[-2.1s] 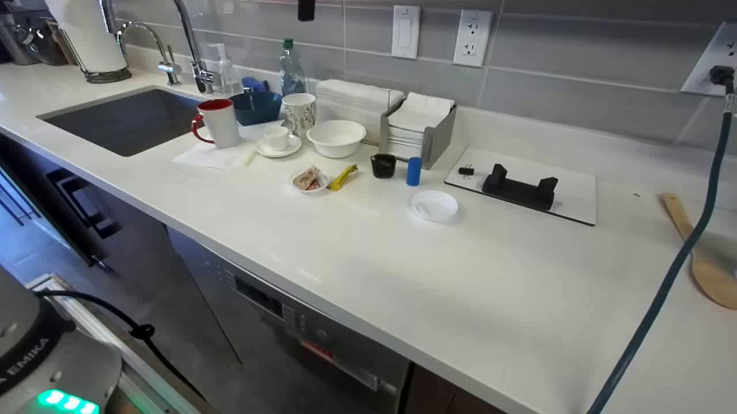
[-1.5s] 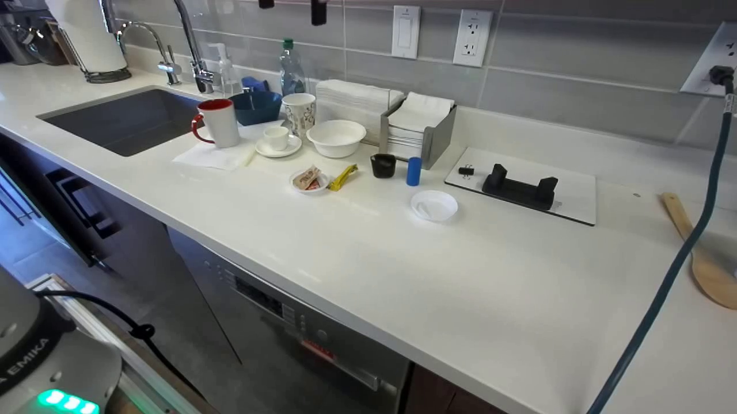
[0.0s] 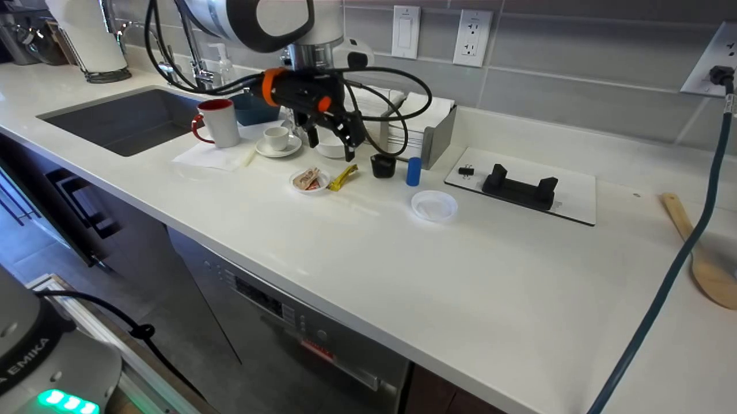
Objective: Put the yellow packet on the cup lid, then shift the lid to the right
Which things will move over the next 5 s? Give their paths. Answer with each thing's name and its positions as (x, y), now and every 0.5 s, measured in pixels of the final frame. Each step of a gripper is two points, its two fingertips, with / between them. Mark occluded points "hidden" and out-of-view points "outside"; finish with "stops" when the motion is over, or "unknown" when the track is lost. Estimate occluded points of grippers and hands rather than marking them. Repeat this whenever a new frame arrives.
yellow packet: (343, 177) (343, 177) (343, 177) (343, 177) (343, 177) (342, 177) (344, 173) (334, 160) (314, 153) (303, 159) (297, 163)
gripper: (350, 158)/(317, 146) (351, 163)/(320, 151) (350, 170)/(329, 161) (357, 172)/(339, 164) (354, 169)/(344, 164) (352, 167)/(346, 165) (351, 165)/(351, 165) (350, 147)/(349, 147) (316, 139)/(316, 139) (306, 150)/(306, 149) (307, 151)/(307, 150)

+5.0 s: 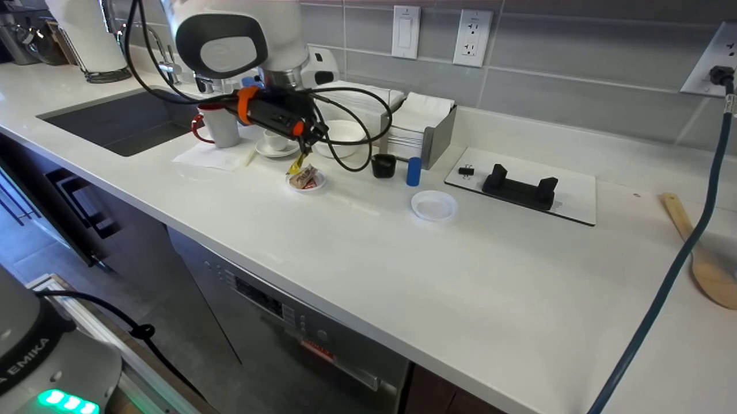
gripper: (307, 151)/(307, 150) (310, 158)/(310, 158) (314, 166)/(309, 165) (323, 167)/(303, 158) (336, 161)/(305, 148) (348, 163)/(316, 147) (344, 163)/(311, 144) (344, 174)/(321, 159) (340, 179)/(333, 173) (339, 182)/(330, 176) (335, 182)/(330, 179)

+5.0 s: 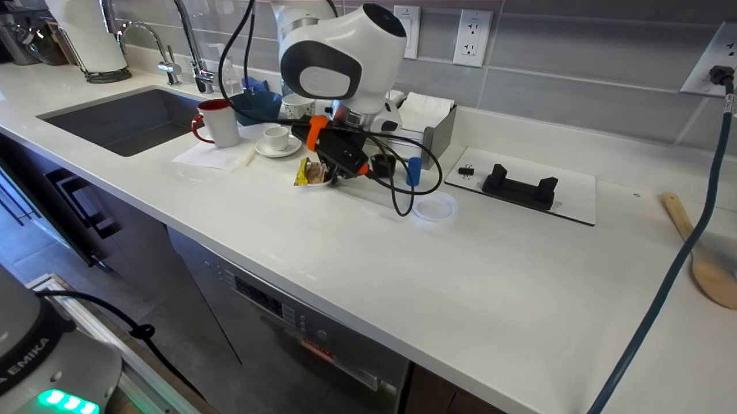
yellow packet: (302, 173) (302, 172) (301, 169) (301, 164) (301, 160) (311, 143) hidden hidden hidden hidden hidden
white cup lid holding sachets: (314, 176) (314, 176) (314, 173) (313, 169) (312, 165) (324, 148) hidden hidden hidden hidden hidden
gripper: (335, 182)/(330, 179) (332, 182)/(331, 181) (331, 181)/(331, 181) (333, 175)/(332, 175) (332, 169)/(331, 169) (335, 156)/(335, 156) (368, 140)/(368, 139) (411, 144)/(411, 144) (432, 162)/(432, 161) (447, 191)/(447, 190) (441, 206)/(440, 205)

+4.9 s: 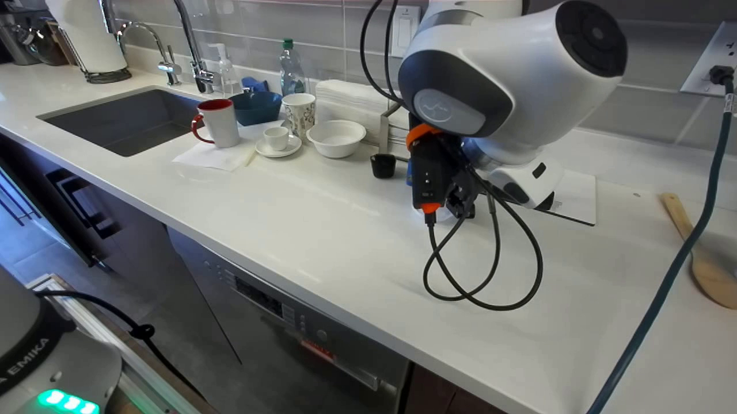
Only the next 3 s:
gripper: (442, 203)/(442, 202) (438, 214)/(438, 213) (439, 219)/(438, 210) (444, 211)/(438, 180) (447, 180)/(428, 141) (403, 141)/(372, 113) (366, 118)/(323, 102)

